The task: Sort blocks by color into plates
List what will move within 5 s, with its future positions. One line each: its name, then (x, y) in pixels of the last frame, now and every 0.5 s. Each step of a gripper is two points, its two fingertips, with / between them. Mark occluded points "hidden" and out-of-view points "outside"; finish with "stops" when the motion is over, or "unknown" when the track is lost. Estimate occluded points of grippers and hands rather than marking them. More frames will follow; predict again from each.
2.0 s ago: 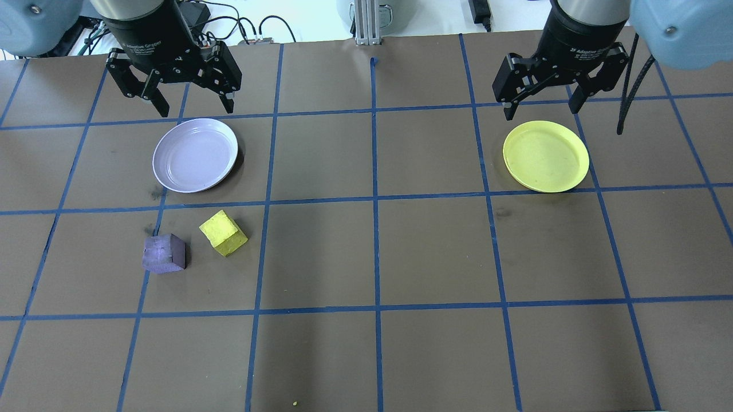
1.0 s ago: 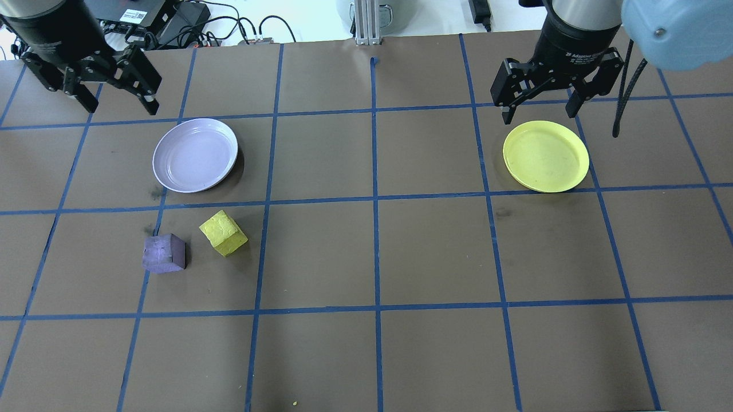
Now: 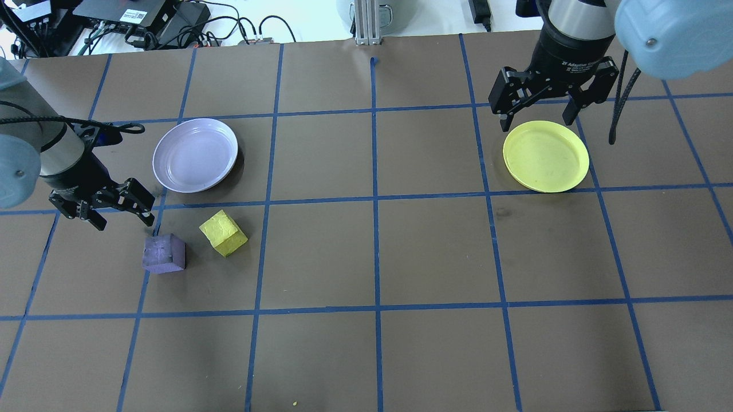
purple block: (164, 253) (164, 253) (164, 253) (161, 252) (150, 249) (127, 191) (150, 143) (168, 137) (178, 143) (187, 144) (187, 144)
robot's left gripper: (104, 226)/(149, 223) (124, 235)/(166, 227) (132, 244)/(173, 234) (160, 254)/(160, 254) (151, 253)/(151, 253) (117, 192)/(117, 192) (151, 133)/(151, 133) (158, 133)/(172, 134) (156, 137)/(191, 138) (151, 135)/(189, 135) (130, 125)/(175, 119)

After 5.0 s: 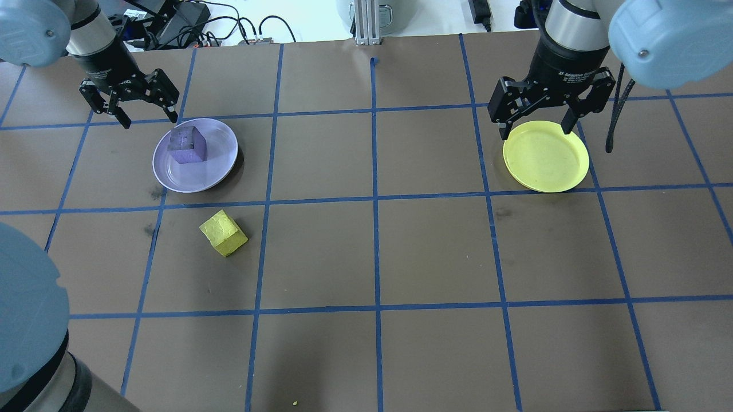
yellow block: (223, 232) (223, 232) (223, 232) (223, 232) (223, 232) (223, 232) (224, 231) (243, 222) (313, 224) (377, 225) (402, 222)
robot's left gripper: (130, 125)/(174, 120) (157, 154)/(203, 138) (181, 205)/(224, 186) (193, 221)/(234, 203) (199, 231)/(240, 215) (217, 238)/(231, 232) (222, 236)/(225, 235) (235, 224)/(235, 224) (313, 228)/(314, 228) (373, 231)/(388, 231) (379, 223)/(424, 223)
robot's right gripper: (505, 136)/(563, 131) (505, 136)/(563, 131) (505, 139)/(563, 134) (514, 143)/(573, 136) stops

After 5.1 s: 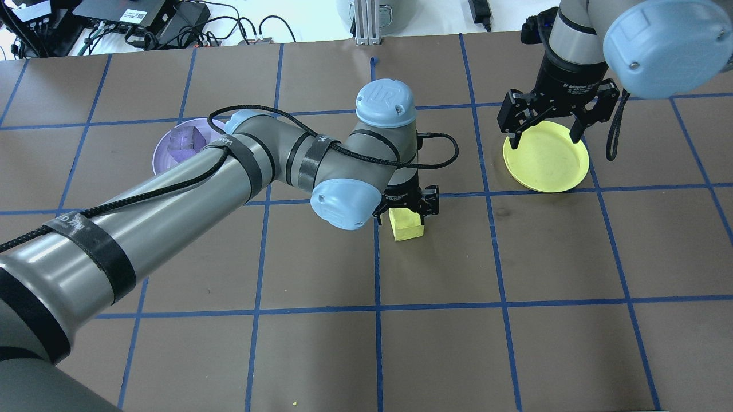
yellow block: (405, 221) (407, 220) (407, 220) (407, 220) (407, 220) (407, 220) (407, 220) (407, 220) (407, 220) (407, 219) (417, 202)
robot's left gripper: (380, 222)/(425, 222) (385, 213)/(430, 211) (327, 173)/(373, 172) (258, 105)/(311, 108) (213, 67)/(277, 75) (201, 57)/(268, 64) (199, 57)/(267, 65) (199, 64)/(266, 72) (198, 72)/(266, 81) stops
robot's right gripper: (515, 145)/(572, 140) (517, 137)/(574, 132) (514, 134)/(571, 129) (487, 139)/(539, 132) (459, 167)/(505, 157) (418, 191)/(465, 189) (398, 216)/(444, 215) (389, 227)/(432, 225) (388, 232)/(428, 230) (405, 224)/(405, 224) (404, 206)/(404, 206)

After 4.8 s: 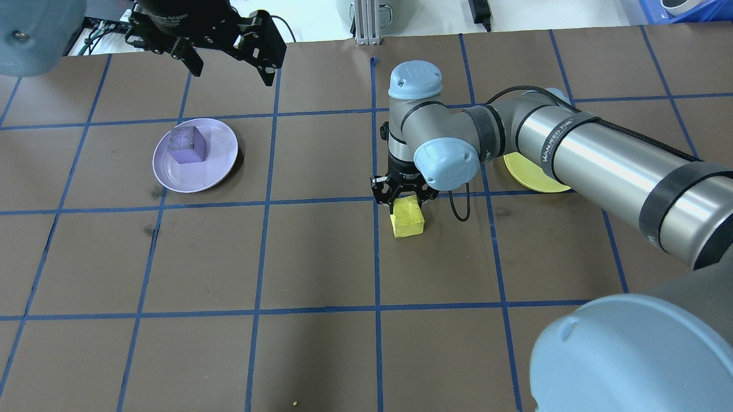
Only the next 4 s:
yellow block: (407, 216) (439, 170) (490, 132) (538, 124) (545, 134) (539, 136) stops
robot's left gripper: (202, 72)/(269, 81) (199, 78)/(266, 88) (200, 82)/(266, 92) (202, 84)/(268, 94) (199, 84)/(265, 94) (199, 86)/(266, 96) (199, 89)/(265, 99) (199, 91)/(265, 101) (190, 96)/(257, 105)
robot's right gripper: (404, 212)/(404, 212) (416, 176)/(416, 176) (493, 120)/(493, 120) (537, 117)/(537, 117) (524, 135)/(559, 124) (528, 134)/(567, 121) (537, 117)/(581, 104) (524, 113)/(578, 106) (498, 119)/(556, 111)

